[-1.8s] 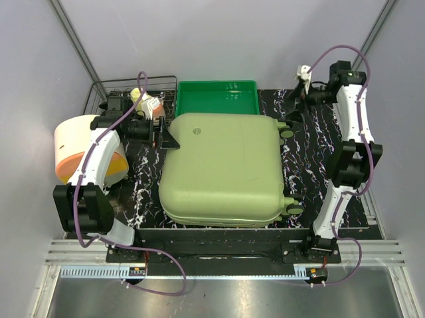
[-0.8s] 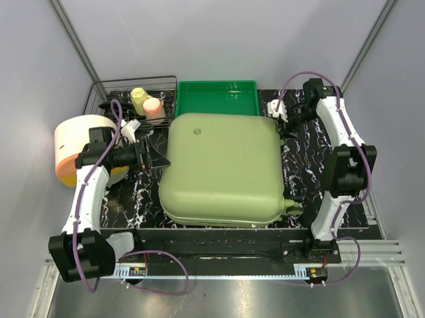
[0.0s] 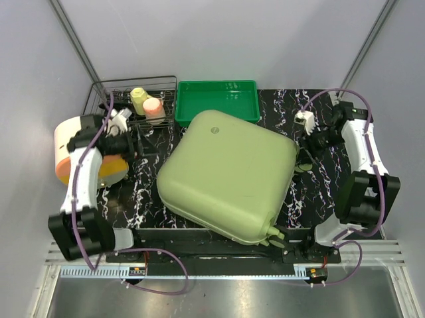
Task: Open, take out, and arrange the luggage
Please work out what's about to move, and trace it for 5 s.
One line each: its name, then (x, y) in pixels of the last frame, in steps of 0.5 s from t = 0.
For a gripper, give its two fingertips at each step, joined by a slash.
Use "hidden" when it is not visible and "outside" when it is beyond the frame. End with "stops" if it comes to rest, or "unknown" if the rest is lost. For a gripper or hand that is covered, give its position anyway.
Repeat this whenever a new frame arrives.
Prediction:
light green hard-shell suitcase: (228, 176) (232, 167) (229, 167) (226, 168) (224, 166) stops
robot's left gripper: (150, 156)/(161, 152) (158, 187)/(167, 177) (159, 167)/(170, 158) (159, 168)/(170, 160) (162, 169)/(171, 159) (159, 159)/(169, 151) stops
robot's right gripper: (296, 164)/(301, 157) (297, 171)/(303, 166) (288, 194)/(295, 175) (293, 130)/(303, 115) (291, 173)/(295, 164) (289, 191)/(292, 174) (286, 199)/(288, 180) (284, 189)/(284, 184) (287, 186)/(287, 186) (292, 184)/(293, 170) (288, 191)/(286, 175)

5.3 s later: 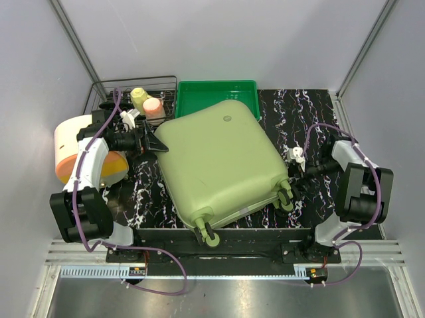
light green hard-shell suitcase: (222, 166) (222, 166) (221, 166) (218, 167) (214, 167) (214, 167) (214, 167) (214, 164) (213, 160) (214, 161) (211, 164)
robot's left gripper: (158, 157)/(168, 149) (158, 157)/(168, 149) (157, 156)/(167, 149) (149, 161)/(160, 154) (148, 160)/(159, 153) (149, 158)/(159, 150) (149, 157)/(159, 149) (149, 157)/(159, 149) (151, 157)/(160, 148) (154, 155)/(163, 144) (162, 151)/(170, 142)
robot's right gripper: (284, 191)/(282, 179) (284, 189)/(283, 187) (284, 187)/(284, 187) (282, 193)/(280, 177) (277, 203)/(276, 187) (276, 204)/(277, 197) (278, 199)/(278, 199) (279, 186)/(279, 186) (278, 177)/(278, 177) (278, 161)/(278, 161) (268, 145)/(268, 145)

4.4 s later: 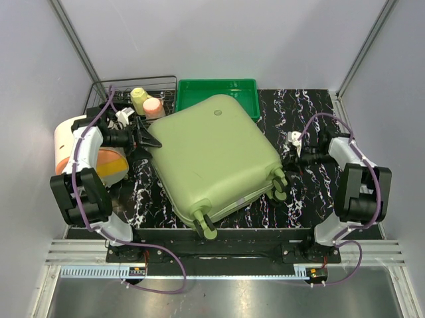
light green hard-shell suitcase: (214, 161) (212, 164) (209, 167) (207, 170) (207, 170) (207, 170) (207, 170) (208, 169) (213, 165) (217, 164) (220, 165)
robot's left gripper: (153, 156)/(162, 145) (161, 151)/(169, 142) (156, 152)/(166, 146) (158, 146)/(169, 140) (158, 146)/(169, 141) (159, 146)/(169, 141) (159, 146)/(169, 141) (158, 146)/(169, 141) (159, 144)/(169, 138) (174, 136)/(183, 135) (177, 136)/(186, 133)
robot's right gripper: (278, 168)/(278, 168) (269, 143)/(269, 143) (267, 158)/(267, 158) (265, 179)/(265, 171) (271, 202)/(271, 184) (263, 206)/(263, 192) (263, 195)/(263, 195) (266, 185)/(266, 185) (265, 170)/(265, 170) (270, 183)/(270, 183) (283, 160)/(283, 160)

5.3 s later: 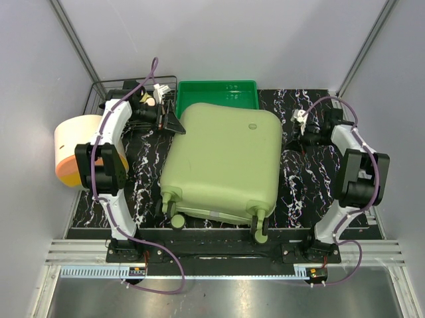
light green hard-shell suitcase: (222, 165) (226, 161) (227, 161) (232, 166) (231, 172) (225, 179) (225, 183) (228, 175) (232, 164) (221, 164) (218, 164)
robot's left gripper: (177, 135)/(186, 133) (178, 135)/(186, 130) (180, 130)/(189, 125) (189, 125)/(197, 122) (191, 118)/(202, 121) (140, 158)/(157, 170) (146, 182)/(157, 197) (152, 158)/(155, 171) (161, 144)/(163, 158) (134, 119)/(148, 133) (206, 98)/(220, 107)
robot's right gripper: (283, 147)/(283, 147) (281, 129)/(281, 129) (276, 122)/(276, 122) (278, 129)/(278, 129) (293, 151)/(293, 151) (290, 167)/(290, 167) (291, 173)/(291, 173) (296, 183)/(296, 183) (298, 168)/(298, 168) (289, 175)/(289, 175) (285, 179)/(285, 179)

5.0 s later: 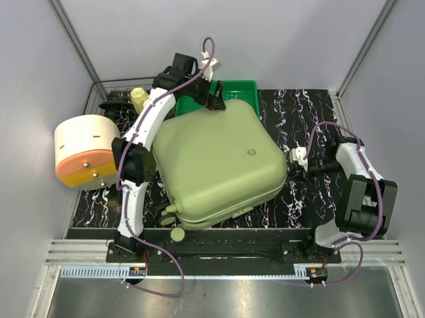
light green hard-shell suitcase: (218, 164) (218, 167) (218, 168) (218, 168) (221, 168) (231, 167) (231, 166) (231, 165) (230, 166) (226, 171) (224, 177)
robot's left gripper: (210, 99)/(224, 107) (228, 106)/(235, 113) (243, 107)/(247, 118) (196, 111)/(207, 121) (157, 159)/(170, 158) (186, 135)/(198, 140) (181, 106)/(195, 117) (231, 96)/(248, 108) (239, 82)/(257, 96) (243, 86)/(258, 102) (251, 93)/(262, 112)
robot's right gripper: (285, 179)/(285, 179) (291, 177)/(291, 177) (282, 166)/(282, 166) (282, 168)/(282, 168) (282, 171)/(282, 171) (290, 195)/(290, 195) (286, 196)/(286, 196) (284, 197)/(284, 197) (283, 198)/(283, 198) (283, 201)/(283, 201) (293, 173)/(293, 173)

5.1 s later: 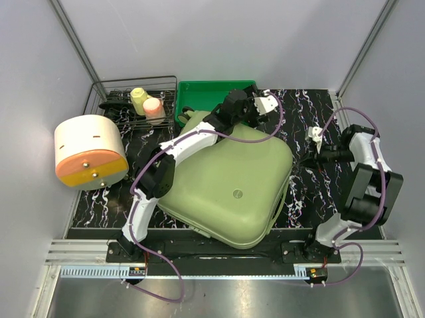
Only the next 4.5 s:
light green hard-shell suitcase: (223, 178) (217, 186) (214, 187) (214, 185) (220, 182) (225, 180) (230, 177) (237, 174) stops
robot's left gripper: (253, 96)/(262, 116) (246, 105)/(257, 124) (164, 114)/(181, 119) (209, 121)/(220, 122) (234, 119)/(241, 129) (238, 117)/(244, 130) (181, 105)/(194, 114) (163, 133)/(177, 141) (196, 138)/(205, 151) (171, 136)/(183, 145)
robot's right gripper: (296, 164)/(296, 164) (287, 161)/(287, 161) (286, 166)/(286, 166) (288, 184)/(288, 184) (288, 183)/(288, 183) (284, 184)/(284, 184) (299, 157)/(299, 157) (306, 152)/(314, 137) (317, 148)/(334, 135) (307, 149)/(321, 138)

